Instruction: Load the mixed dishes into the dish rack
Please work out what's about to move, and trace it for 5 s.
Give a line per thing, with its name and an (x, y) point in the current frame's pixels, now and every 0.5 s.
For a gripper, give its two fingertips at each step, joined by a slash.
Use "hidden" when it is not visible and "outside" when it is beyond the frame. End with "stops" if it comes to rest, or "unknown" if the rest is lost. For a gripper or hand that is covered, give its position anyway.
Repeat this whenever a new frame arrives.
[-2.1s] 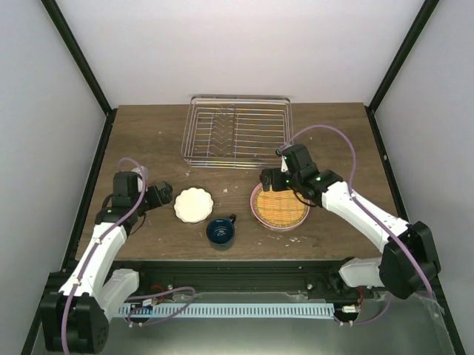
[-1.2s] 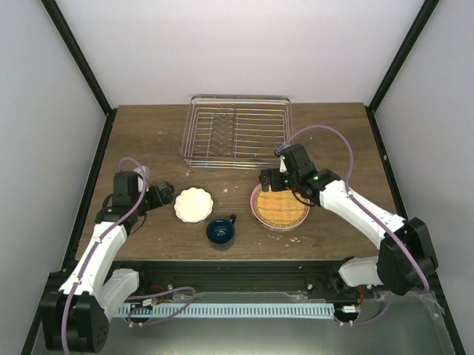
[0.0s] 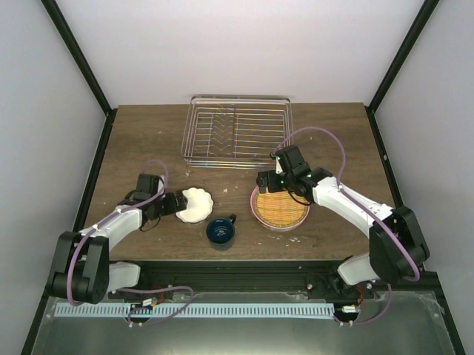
robot's left gripper: (165, 207)/(187, 200) (166, 203)/(188, 195) (167, 202)/(184, 191) (155, 198)/(175, 188) (149, 185)/(170, 175) (129, 183)/(155, 176) (129, 171)/(157, 169) (136, 160)/(163, 161) (143, 161)/(170, 164) (140, 160)/(163, 161) (139, 138)/(161, 137)
robot's right gripper: (257, 181)/(282, 178) (256, 181)/(281, 177) (257, 180)/(282, 176) (257, 180)/(282, 176) (257, 179)/(283, 176) (257, 176)/(283, 171) (256, 175)/(281, 169) (254, 175)/(279, 168) (255, 172)/(280, 164) (256, 172)/(281, 163) (259, 173)/(284, 165)

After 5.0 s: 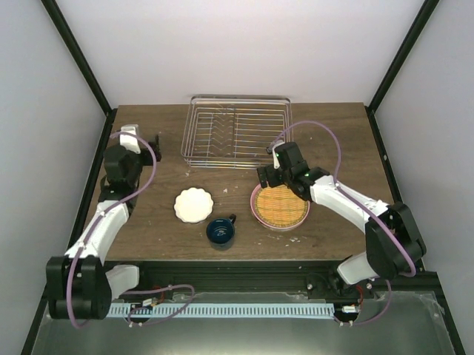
white scalloped bowl: (193, 206) (193, 206) (193, 206) (193, 206) (195, 204) (192, 201) (195, 190) (198, 187) (200, 188) stops
robot's left gripper: (136, 136)/(158, 136) (151, 183)/(173, 178) (157, 204)/(178, 198) (166, 211)/(183, 207) (179, 208)/(181, 208) (173, 198)/(174, 198) (180, 187)/(182, 187) (183, 184)/(185, 184) (186, 185)/(187, 185) (187, 185)/(189, 185) (189, 186)/(191, 186)
robot's right gripper: (259, 173)/(284, 165) (271, 170)/(297, 166) (286, 175)/(314, 175) (285, 180)/(312, 180) (283, 180)/(310, 179) (271, 177)/(295, 174) (236, 193)/(248, 183) (217, 196)/(225, 186) (212, 192)/(218, 184) (211, 192)/(215, 187) (212, 191)/(216, 189)

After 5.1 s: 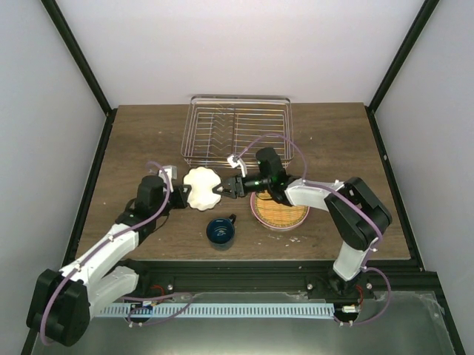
white scalloped bowl: (202, 189) (200, 189) (201, 185) (206, 175) (216, 153) hidden hidden (266, 114) (269, 118) (269, 126) (270, 128)
robot's left gripper: (190, 187)/(191, 187) (189, 186)/(196, 186) (180, 186)/(197, 186) (160, 183)/(180, 180) (156, 186)/(176, 184) (158, 186)/(177, 184) (161, 189)/(180, 187) (165, 189)/(183, 186) (166, 189)/(184, 187) (167, 189)/(185, 187) (170, 192)/(188, 190)
robot's right gripper: (212, 191)/(216, 189) (211, 188)/(215, 186) (210, 190)/(214, 187) (211, 178)/(218, 174) (224, 140)/(235, 134) (255, 117)/(267, 111) (257, 116)/(265, 108) (267, 119)/(273, 110) (270, 121)/(275, 112) (266, 140)/(278, 119) (258, 139)/(272, 119)

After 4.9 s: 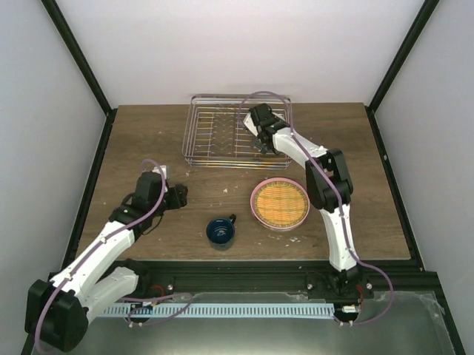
dark blue mug: (221, 233) (221, 233) (221, 233) (221, 233) (223, 237) (218, 236) (193, 212) (204, 204) (207, 206) (214, 205) (211, 203)
robot's left gripper: (169, 191)/(187, 189) (173, 196)/(190, 194) (196, 215)/(214, 218) (200, 224)/(217, 227) (210, 232)/(218, 234) (207, 233)/(210, 234) (180, 208)/(183, 208) (189, 199)/(192, 200) (193, 202)/(196, 203) (203, 203)/(206, 204) (199, 202)/(202, 203)
robot's right gripper: (261, 143)/(275, 122) (250, 127)/(269, 108) (244, 143)/(269, 131) (250, 146)/(277, 137) (250, 149)/(276, 140) (249, 157)/(274, 149) (239, 169)/(260, 163) (236, 179)/(248, 176) (234, 186)/(240, 187) (234, 188)/(239, 190) (228, 196)/(232, 198)

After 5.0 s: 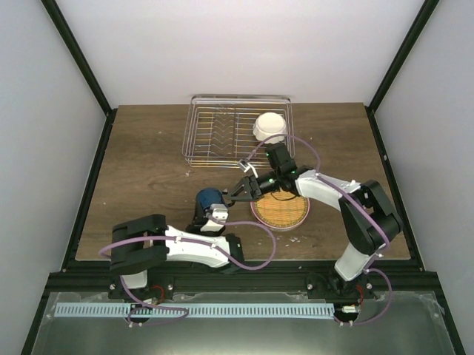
dark blue mug: (211, 203) (212, 204) (210, 205) (206, 203) (205, 202) (203, 198) (200, 187) (202, 180) (212, 180) (217, 180) (219, 177)
robot's left gripper: (200, 202)/(202, 203) (201, 204)/(204, 204) (201, 205)/(203, 205) (196, 206)/(208, 206) (192, 205)/(211, 207) (194, 207)/(215, 209) (196, 210)/(218, 212) (183, 203)/(209, 202) (143, 191)/(172, 184) (137, 185)/(169, 184) (155, 159)/(187, 165)
robot's right gripper: (227, 198)/(231, 199) (223, 201)/(225, 203) (223, 202)/(224, 203) (221, 203)/(221, 203) (219, 201)/(220, 201) (217, 195)/(217, 196) (212, 183)/(213, 183) (216, 178)/(217, 178) (225, 178)/(227, 178) (229, 178)/(230, 178) (230, 172)/(232, 172)

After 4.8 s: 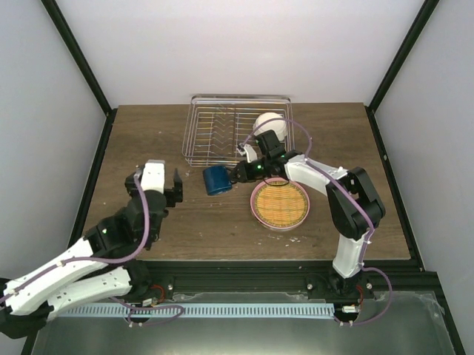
dark blue mug: (218, 180) (221, 172) (225, 154) (246, 139) (253, 132) (250, 132) (252, 132) (253, 135) (253, 140) (254, 144) (254, 145)
robot's left gripper: (144, 168)/(177, 170) (168, 157)/(196, 164) (177, 154)/(200, 161) (175, 156)/(197, 160) (173, 160)/(195, 163) (172, 161)/(194, 164) (174, 163)/(195, 165) (174, 163)/(195, 165) (174, 163)/(196, 165) (177, 165)/(198, 167) (202, 179)/(222, 183)
robot's right gripper: (229, 177)/(231, 177) (233, 170)/(234, 170) (238, 154)/(240, 154) (255, 134)/(257, 133) (260, 130)/(263, 129) (254, 136)/(256, 135) (258, 133)/(260, 132) (261, 139)/(266, 137) (263, 147)/(272, 143) (264, 151)/(280, 144) (275, 140)/(296, 136)

